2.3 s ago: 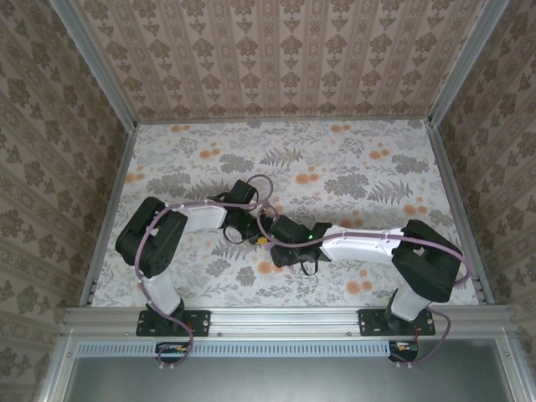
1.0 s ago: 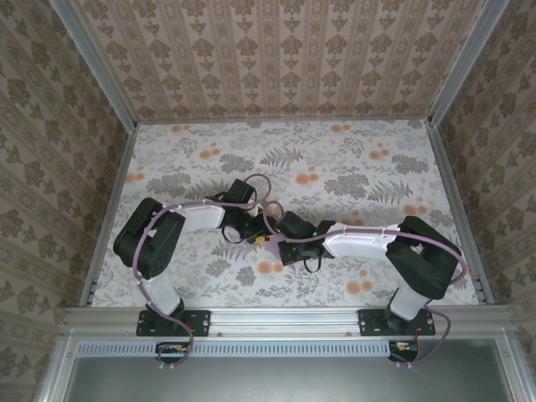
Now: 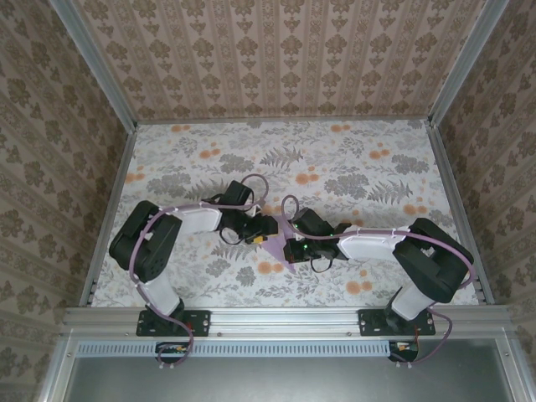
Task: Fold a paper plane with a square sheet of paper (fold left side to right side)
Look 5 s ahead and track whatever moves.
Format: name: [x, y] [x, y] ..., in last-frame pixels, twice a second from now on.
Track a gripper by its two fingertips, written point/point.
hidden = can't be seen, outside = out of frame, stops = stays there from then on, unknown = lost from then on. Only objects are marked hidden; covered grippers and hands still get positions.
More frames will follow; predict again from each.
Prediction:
robot's right gripper: [286, 255]/[286, 255] [286, 254]/[286, 254] [286, 254]/[286, 254] [285, 254]/[287, 254] [283, 243]/[291, 243] [280, 246]/[290, 246] [280, 250]/[284, 250] [283, 249]/[283, 249] [285, 249]/[285, 249] [283, 248]/[284, 248] [281, 245]/[286, 246]

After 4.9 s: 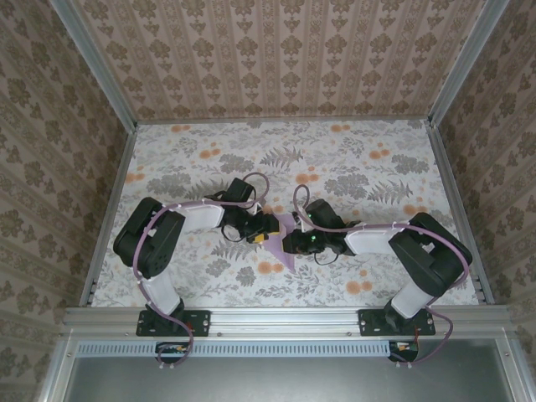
robot's right gripper: [282, 247]/[286, 247] [286, 236]/[295, 237] [279, 253]/[291, 252] [281, 251]/[286, 250] [281, 249]/[286, 249] [284, 233]/[293, 234] [282, 233]/[289, 235] [286, 236]/[286, 236] [290, 235]/[290, 235] stops

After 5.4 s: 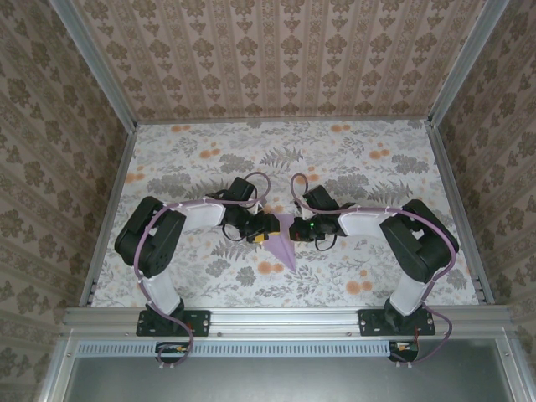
robot's left gripper: [267, 238]/[278, 233] [267, 238]/[279, 233] [268, 231]/[275, 229] [279, 230]/[283, 229] [277, 233]/[282, 232] stops
robot's right gripper: [290, 237]/[290, 237] [290, 238]/[290, 238] [290, 238]/[290, 238] [290, 238]/[290, 238] [290, 238]/[290, 238] [289, 234]/[296, 234] [283, 251]/[286, 251] [280, 260]/[285, 260] [282, 263]/[287, 264] [282, 265]/[287, 265] [285, 270]/[289, 270]

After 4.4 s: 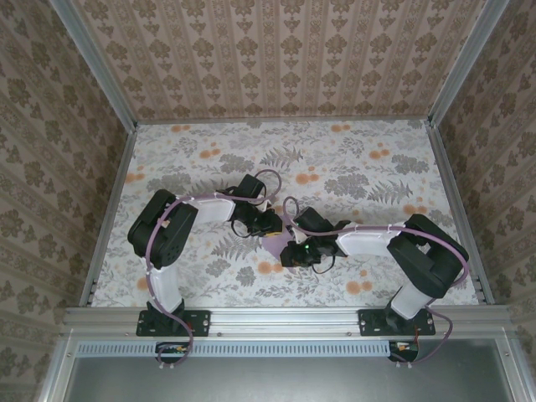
robot's left gripper: [277, 234]/[281, 233] [277, 234]/[281, 233] [277, 235]/[281, 234] [277, 235]/[281, 234] [278, 235]/[281, 234] [277, 235]/[281, 234] [276, 229]/[281, 228] [285, 244]/[288, 243] [284, 246]/[286, 246] [279, 241]/[281, 241] [271, 226]/[272, 226]
robot's right gripper: [282, 265]/[287, 265] [285, 269]/[289, 269] [288, 273]/[289, 273] [294, 278]/[294, 278] [288, 252]/[288, 252] [288, 257]/[288, 257] stops

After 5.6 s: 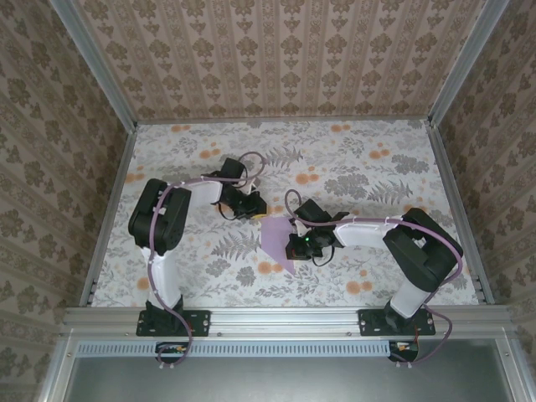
purple paper sheet: [280, 240] [280, 240] [281, 240] [281, 240] [281, 240] [283, 240] [283, 230] [282, 209] [276, 184] [279, 187] [281, 189]
robot's left gripper: [264, 215]/[266, 214] [247, 202]/[255, 199] [256, 236]/[267, 232] [266, 237]/[277, 233] [271, 234]/[282, 230] [278, 230]/[287, 227] [285, 227]/[288, 226] [278, 188]/[279, 188] [275, 167]/[276, 166] [276, 171]/[277, 170] [276, 174]/[277, 173]
robot's right gripper: [289, 259]/[289, 259] [288, 256]/[291, 257] [292, 235]/[305, 236] [287, 238]/[297, 238] [291, 235]/[291, 235] [294, 236]/[298, 236] [301, 232]/[313, 233] [303, 222]/[319, 229] [289, 223]/[299, 233] [284, 206]/[289, 214] [289, 200]/[291, 204]

